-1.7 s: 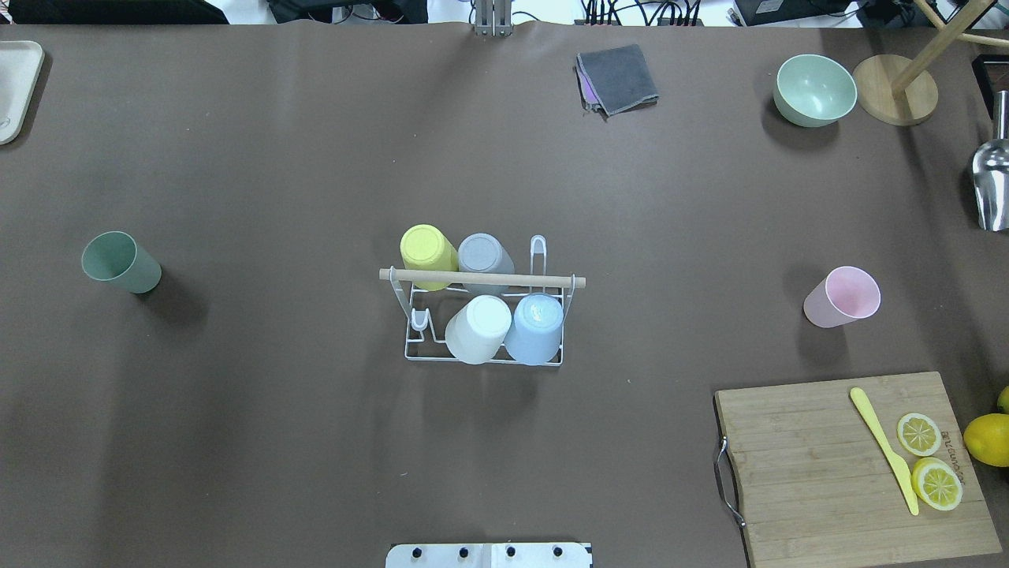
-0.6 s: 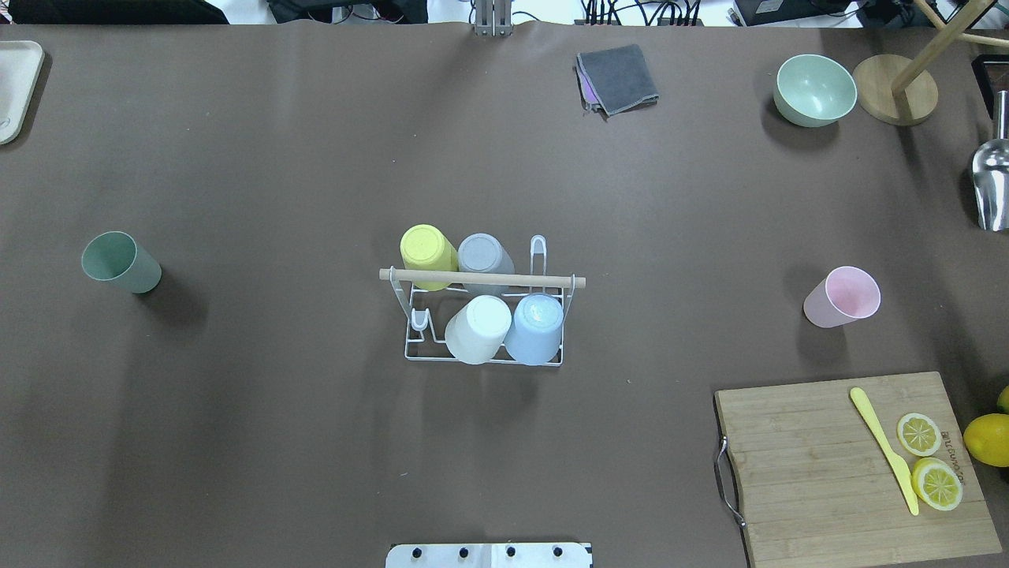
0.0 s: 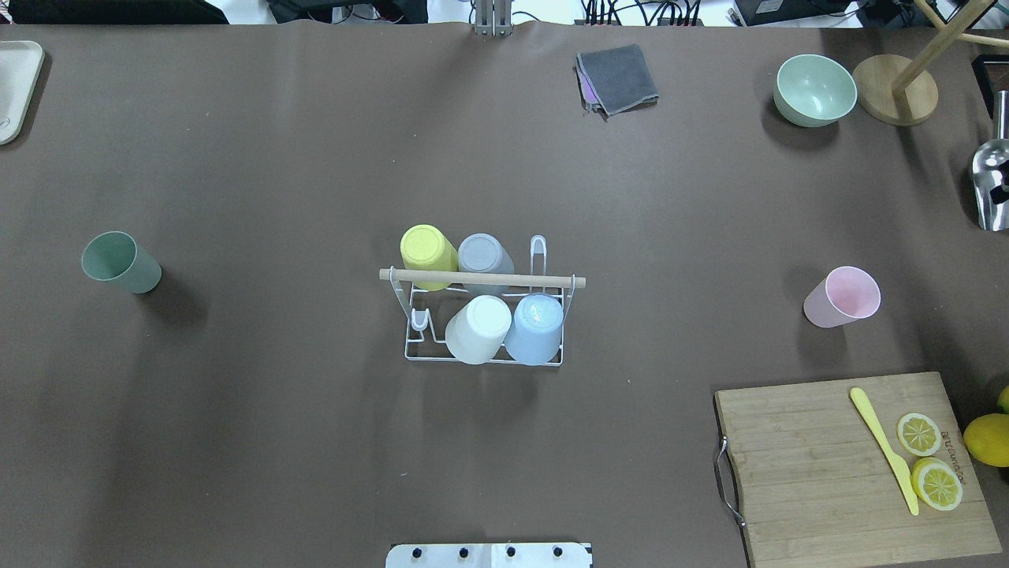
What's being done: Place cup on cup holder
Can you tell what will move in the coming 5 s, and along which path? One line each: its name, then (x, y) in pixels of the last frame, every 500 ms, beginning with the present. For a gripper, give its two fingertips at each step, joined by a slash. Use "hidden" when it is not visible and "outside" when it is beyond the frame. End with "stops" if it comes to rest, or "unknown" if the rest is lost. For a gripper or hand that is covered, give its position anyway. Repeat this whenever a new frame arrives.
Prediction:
robot's left gripper: outside outside outside outside outside/(65, 85) (79, 87)/(146, 86) (96, 123)/(164, 129) (90, 136)/(157, 151) (79, 145)/(143, 168) (96, 152)/(156, 174) (119, 192)/(173, 216)
robot's right gripper: (997, 195)/outside (917, 173)/(980, 176) (829, 151)/(890, 151) (793, 188)/(849, 186) (803, 220)/(860, 220) (795, 241)/(852, 243) (789, 261)/(844, 261) (794, 269)/(848, 267) (800, 280)/(853, 278) (805, 287)/(859, 285) (794, 290)/(848, 287)

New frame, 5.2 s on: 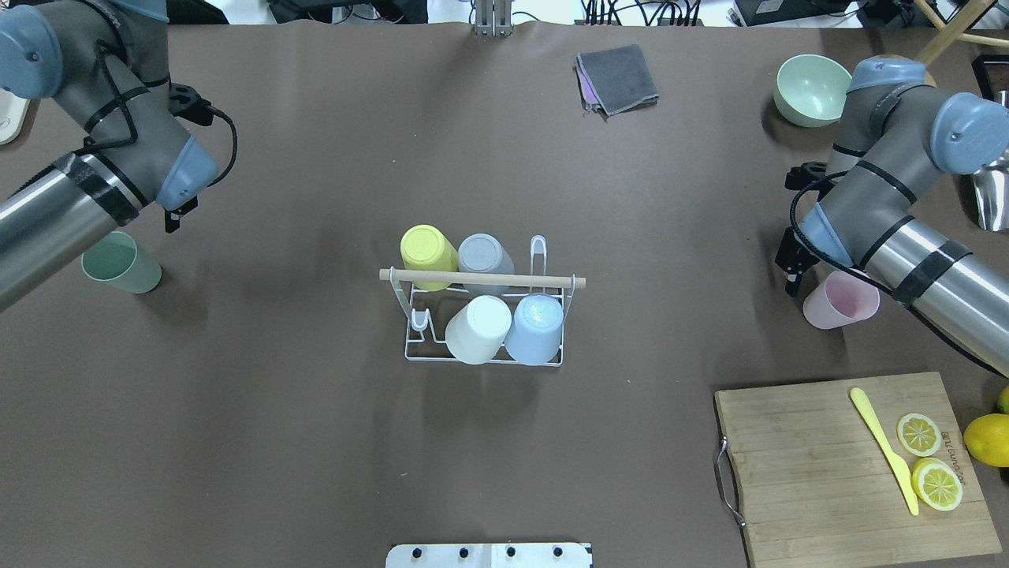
green cup: (121, 262) (121, 262) (121, 262) (121, 262) (121, 262) (121, 262) (121, 262) (121, 262) hidden hidden (89, 189)
pink cup: (842, 297) (842, 297) (842, 297) (841, 297) (843, 291) (851, 269) (865, 229) (882, 183) (884, 163) (877, 159) (867, 159)
robot's left gripper: (117, 204)/(171, 228) (109, 215)/(161, 240) (106, 228)/(157, 254) (106, 231)/(155, 260) (110, 239)/(159, 267) (110, 246)/(159, 275) (108, 250)/(157, 278) (102, 260)/(150, 287) (105, 269)/(142, 289) (87, 247)/(127, 266) (73, 201)/(116, 218)
robot's right gripper: (792, 295)/(845, 291) (798, 303)/(850, 298) (805, 310)/(847, 306) (807, 311)/(846, 308) (808, 304)/(847, 301) (813, 281)/(852, 278) (827, 239)/(864, 237) (843, 191)/(878, 189) (844, 168)/(876, 168) (841, 163)/(865, 164) (837, 161)/(858, 162)

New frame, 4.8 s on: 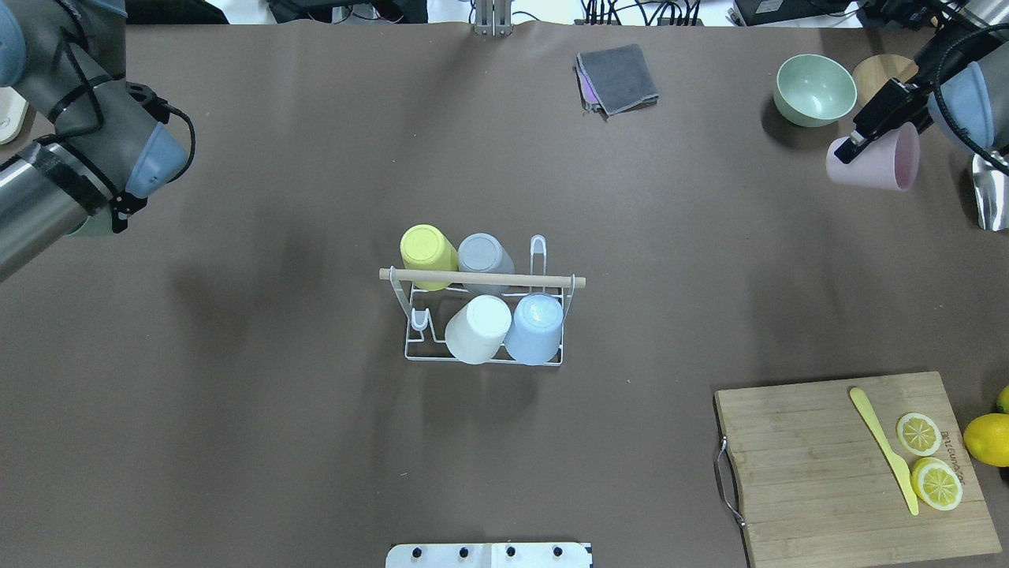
green cup: (88, 205) (90, 159) (92, 112) (100, 70) (107, 28) hidden hidden (265, 0) (304, 22) (342, 80) (360, 152)
pink cup: (873, 158) (855, 161) (836, 164) (816, 161) (807, 157) (795, 160) (783, 161) (770, 156) (749, 158) (733, 163) (727, 168)
robot's left gripper: (74, 214)/(117, 231) (72, 163)/(118, 177) (88, 111)/(134, 122) (97, 60)/(143, 69) (106, 7)/(153, 14) outside outside outside outside (332, 59)/(376, 62) (350, 135)/(394, 140)
robot's right gripper: (838, 162)/(860, 162) (826, 163)/(845, 164) (805, 165)/(817, 166) (790, 160)/(794, 162) (782, 155)/(778, 156) (770, 164)/(759, 165) (764, 162)/(745, 164) (753, 156)/(732, 158) (726, 165)/(703, 166) (717, 164)/(691, 166) (710, 174)/(684, 175)

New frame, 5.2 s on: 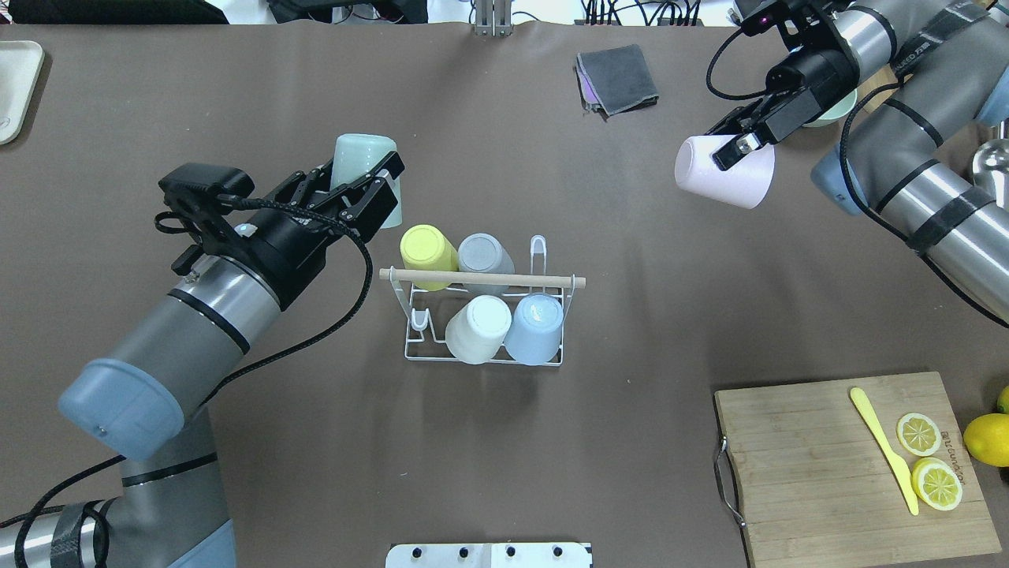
green cup: (367, 180) (375, 219) (387, 244) (397, 255) (403, 259) (403, 266) (400, 275) (399, 276) (404, 275) (409, 275) (414, 288)
robot's left gripper: (355, 156)/(399, 160) (365, 199)/(410, 205) (373, 226)/(418, 233) (389, 233)/(434, 239) (394, 239)/(438, 245) (393, 249)/(437, 254) (389, 260)/(433, 265) (385, 258)/(430, 261) (385, 255)/(430, 257) (393, 258)/(438, 260) (389, 257)/(444, 259)

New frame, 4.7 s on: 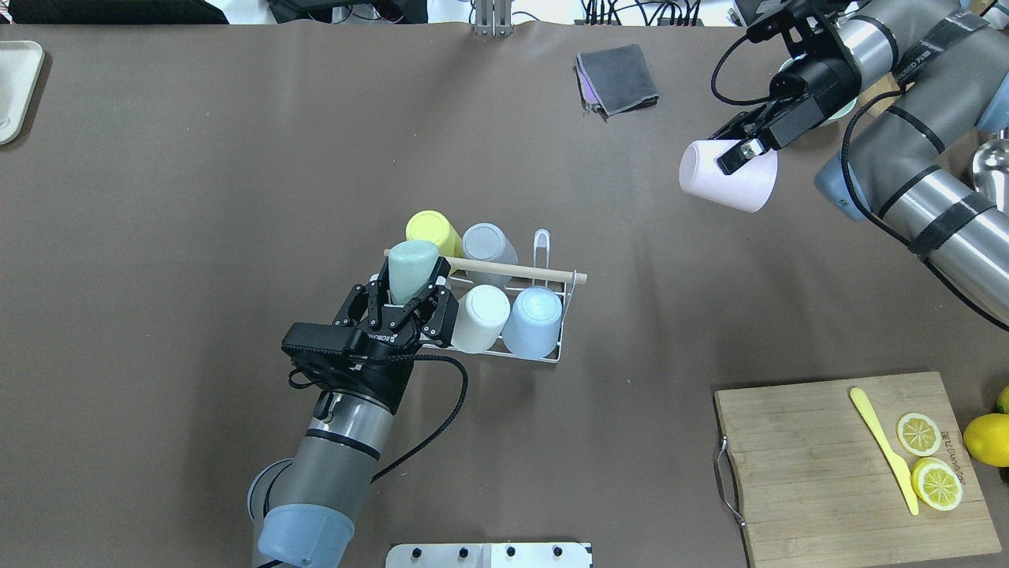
green cup: (411, 275) (415, 297) (419, 319) stops
pink cup: (728, 175) (726, 176) (723, 177) (705, 178) (683, 179) (661, 180) (621, 191) (588, 205) (576, 209) (564, 212) (549, 220)
robot's left gripper: (398, 258)/(443, 261) (382, 257)/(444, 259) (377, 239)/(440, 240) (369, 168)/(433, 172) (336, 103)/(398, 109) (275, 78)/(335, 86) (226, 58)/(285, 65) (173, 49)/(234, 53) (115, 59)/(178, 63) (46, 73)/(110, 77) outside/(51, 111)
robot's right gripper: (714, 178)/(687, 178) (713, 180)/(687, 179) (709, 181)/(683, 180) (690, 182)/(662, 180) (676, 179)/(643, 175) (652, 189)/(615, 181) (613, 203)/(577, 194) (580, 222)/(544, 211) (556, 230)/(520, 218) (553, 229)/(518, 218) (542, 236)/(508, 225)

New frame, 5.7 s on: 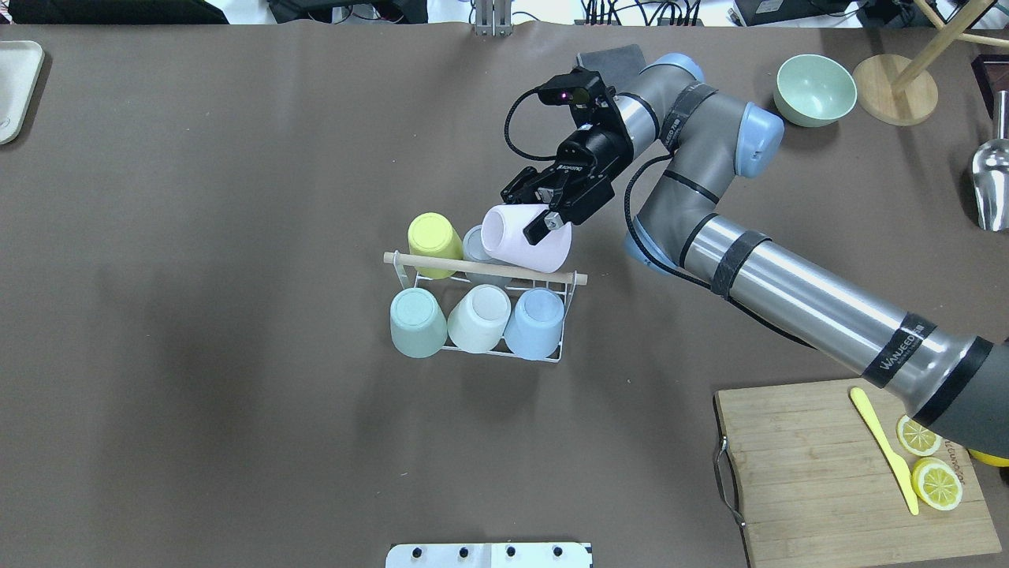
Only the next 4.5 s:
pink cup: (527, 237) (525, 238) (524, 238) (525, 239) (534, 246) (547, 257) stops
robot's right gripper: (518, 255)/(485, 244) (517, 256)/(485, 245) (515, 254)/(484, 244) (515, 255)/(484, 245) (519, 252)/(483, 241) (521, 246)/(483, 234) (553, 214)/(514, 203) (640, 186)/(599, 173) (729, 172)/(685, 157) (807, 207)/(759, 192)

